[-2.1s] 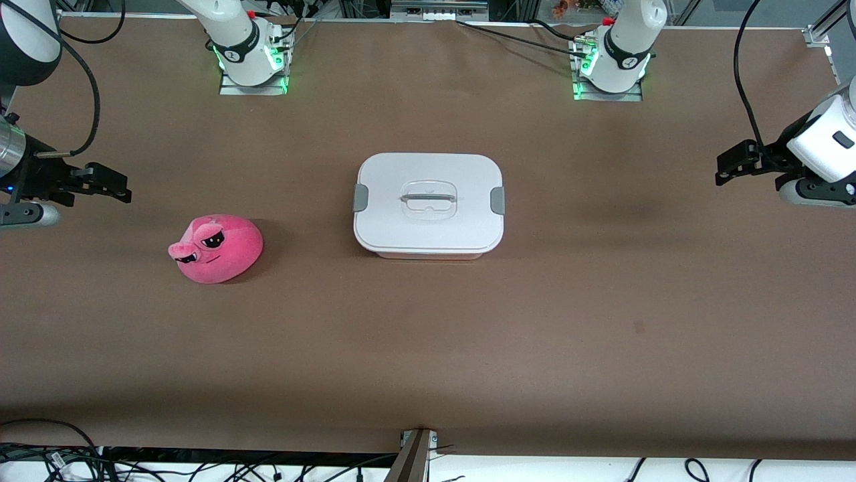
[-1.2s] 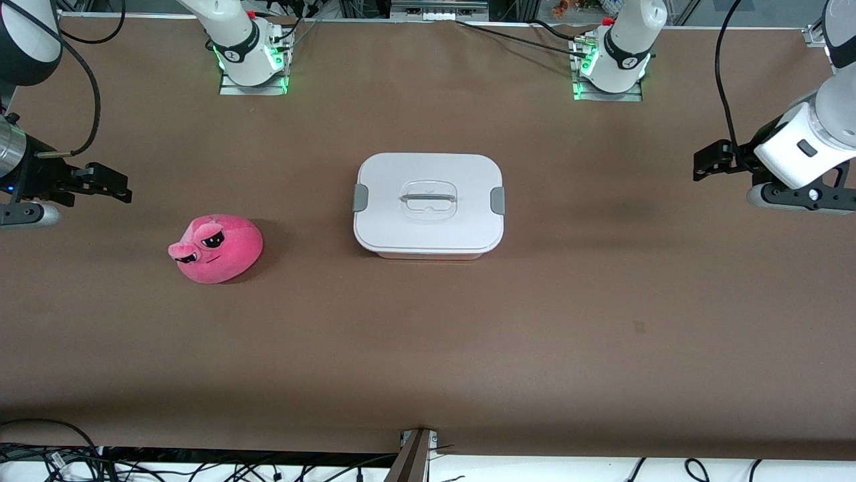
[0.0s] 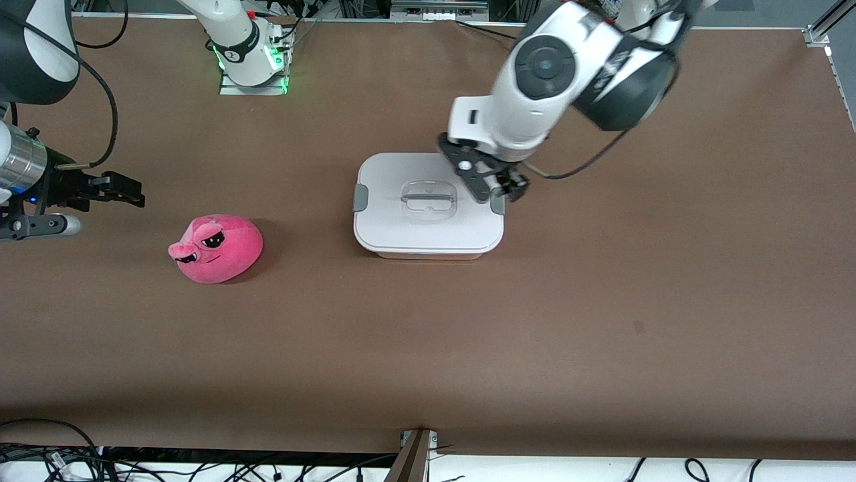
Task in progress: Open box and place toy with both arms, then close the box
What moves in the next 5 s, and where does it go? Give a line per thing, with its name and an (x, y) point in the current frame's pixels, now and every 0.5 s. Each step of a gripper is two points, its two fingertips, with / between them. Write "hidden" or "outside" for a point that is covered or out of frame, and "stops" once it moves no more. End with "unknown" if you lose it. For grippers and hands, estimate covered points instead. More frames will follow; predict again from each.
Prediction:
white box lid with grey latches: (428, 202) (428, 202) (428, 202) (428, 202) (428, 202) (434, 199) (472, 200) (533, 218) (560, 230) (587, 243) (591, 245)
pink plush toy: (217, 248) (217, 248) (217, 248) (217, 248) (217, 248) (217, 248) (219, 249) (227, 247) (254, 228) (281, 209) (328, 197)
robot's left gripper: (475, 155)/(503, 191) (404, 160)/(420, 196) (420, 178)/(425, 216) (419, 192)/(420, 203) (420, 195)/(420, 198) (420, 189)/(420, 192) (462, 188)/(462, 191) (530, 209)/(530, 212) (560, 223)/(561, 227) (582, 235)/(583, 238) (583, 236)/(584, 239)
robot's right gripper: (90, 206)/(140, 202) (94, 209)/(144, 206) (118, 212)/(163, 201) (135, 218)/(173, 198) (150, 233)/(185, 212) (168, 242)/(202, 219) (187, 248)/(217, 227) (203, 248)/(210, 243) (212, 237)/(215, 235) (263, 198)/(265, 195) (325, 180)/(326, 177)

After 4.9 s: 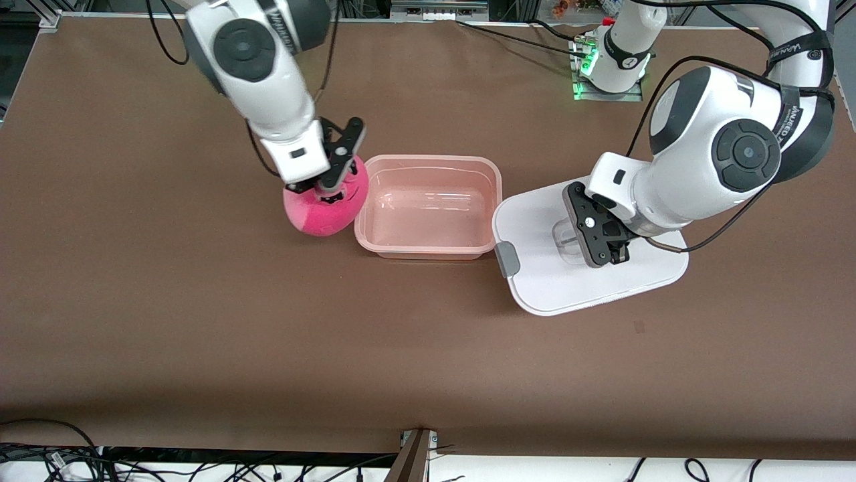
white box lid with grey latches: (591, 245) (591, 245) (586, 243) (580, 241) (547, 228) (457, 193) (428, 191) (428, 200) stops
pink plush toy: (325, 197) (348, 196) (376, 201) (404, 208) (425, 213) (425, 213) (425, 213) hidden hidden hidden hidden
robot's left gripper: (583, 236)/(584, 239) (583, 235)/(584, 239) (583, 235)/(584, 239) (582, 235)/(583, 238) (542, 216)/(543, 220) (443, 180)/(444, 183) (415, 181)/(415, 184) (419, 193)/(419, 196) stops
robot's right gripper: (319, 181)/(320, 178) (356, 183)/(357, 180) (386, 186)/(393, 177) (393, 194)/(426, 170) (276, 225)/(324, 212) (167, 238)/(219, 239) (95, 228)/(143, 236) (42, 193)/(91, 203) (36, 160)/(88, 167) (47, 151)/(99, 157) (51, 152)/(104, 156)

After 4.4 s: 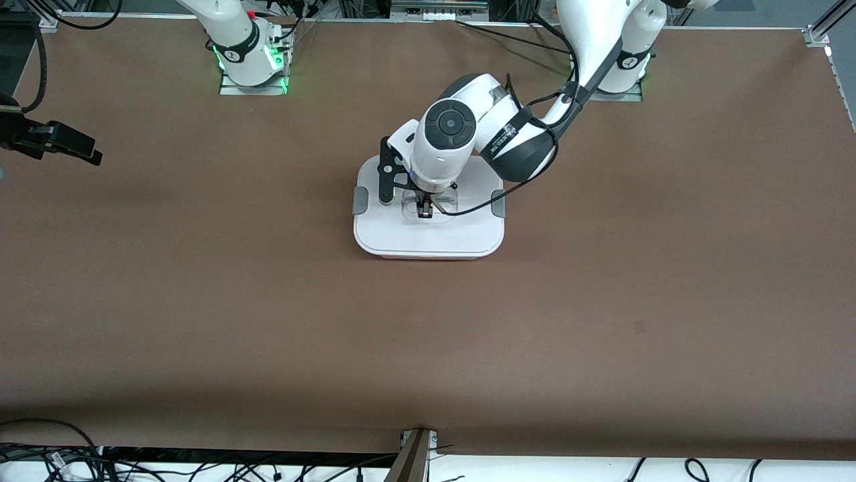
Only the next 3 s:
robot's left gripper: (421, 198)/(421, 200) (421, 196)/(421, 199) (422, 194)/(422, 197) (428, 184)/(428, 201) (453, 158)/(462, 200) (517, 169)/(538, 213) (647, 176)/(699, 203)

